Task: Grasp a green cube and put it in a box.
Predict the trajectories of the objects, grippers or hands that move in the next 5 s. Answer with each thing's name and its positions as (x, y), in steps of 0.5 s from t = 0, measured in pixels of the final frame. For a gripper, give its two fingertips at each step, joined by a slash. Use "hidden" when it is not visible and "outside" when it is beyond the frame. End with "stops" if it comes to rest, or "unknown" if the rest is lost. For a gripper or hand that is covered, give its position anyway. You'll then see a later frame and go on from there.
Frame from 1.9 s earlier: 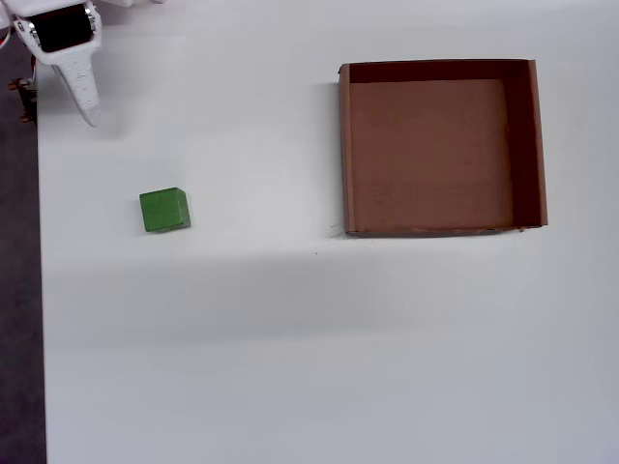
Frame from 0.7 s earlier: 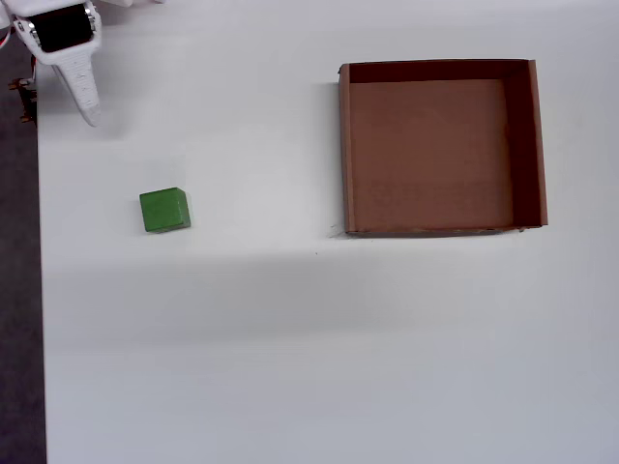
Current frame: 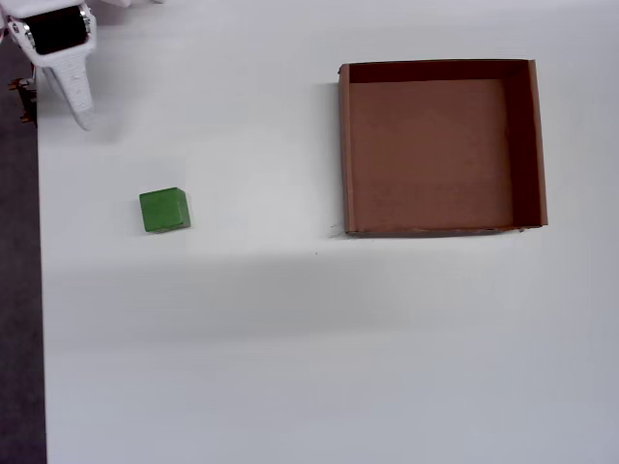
white robot gripper: (89, 130)/(84, 128) (95, 125)/(90, 123) (98, 142)/(93, 140) (108, 170)/(103, 168) (128, 151)/(120, 151) (128, 170)/(102, 168) (137, 198)/(90, 195) (165, 203)/(105, 202) (184, 199)/(119, 201) (185, 200)/(121, 203) (191, 200)/(126, 205)

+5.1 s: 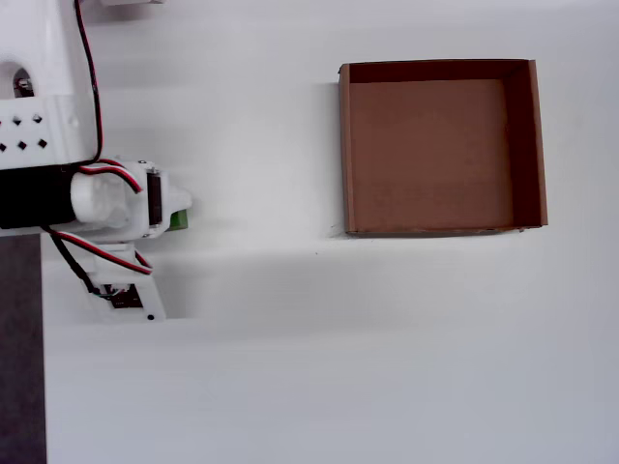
green cube: (162, 210) (162, 210) (162, 210) (161, 211) (166, 205) (181, 188) (196, 171) (228, 147) (286, 114) (344, 118) (373, 113)
white robot gripper: (192, 200)/(128, 205) (192, 204)/(129, 209) (192, 203)/(132, 208) (190, 204)/(137, 208) (196, 198)/(147, 202) (212, 180)/(160, 185) (227, 162)/(174, 168) (259, 137)/(205, 146) (315, 103)/(262, 116) (370, 106)/(320, 123) (398, 100)/(349, 119)

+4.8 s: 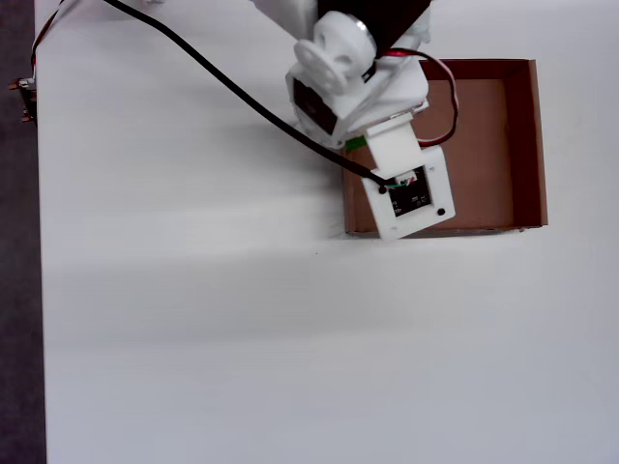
green cube: (365, 119) (385, 103) (398, 94) hidden hidden hidden hidden hidden (389, 114) stops
white robot gripper: (391, 106)/(340, 125) (410, 89)/(362, 111) (423, 80)/(376, 104) (423, 85)/(377, 108) (419, 92)/(374, 114) (415, 97)/(371, 119) (413, 99)/(366, 123) (412, 104)/(355, 129) (412, 101)/(346, 124) (332, 100)/(260, 113) (250, 96)/(182, 94)

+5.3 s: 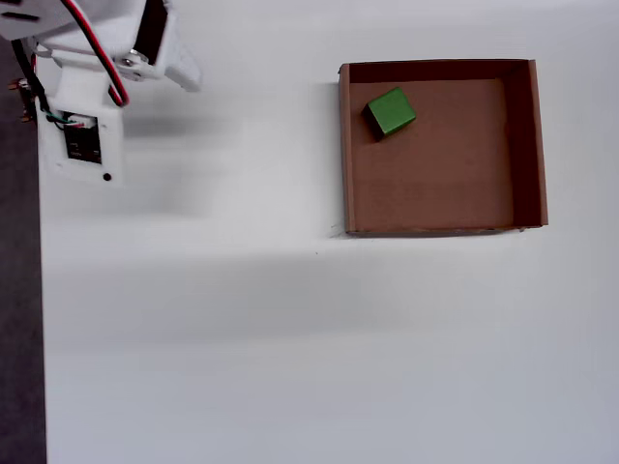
white robot gripper: (199, 90)/(144, 74) (168, 93)/(139, 73) (153, 97)/(139, 86) (132, 103)/(127, 100) (95, 114)/(90, 112) (87, 113)/(82, 110) stops

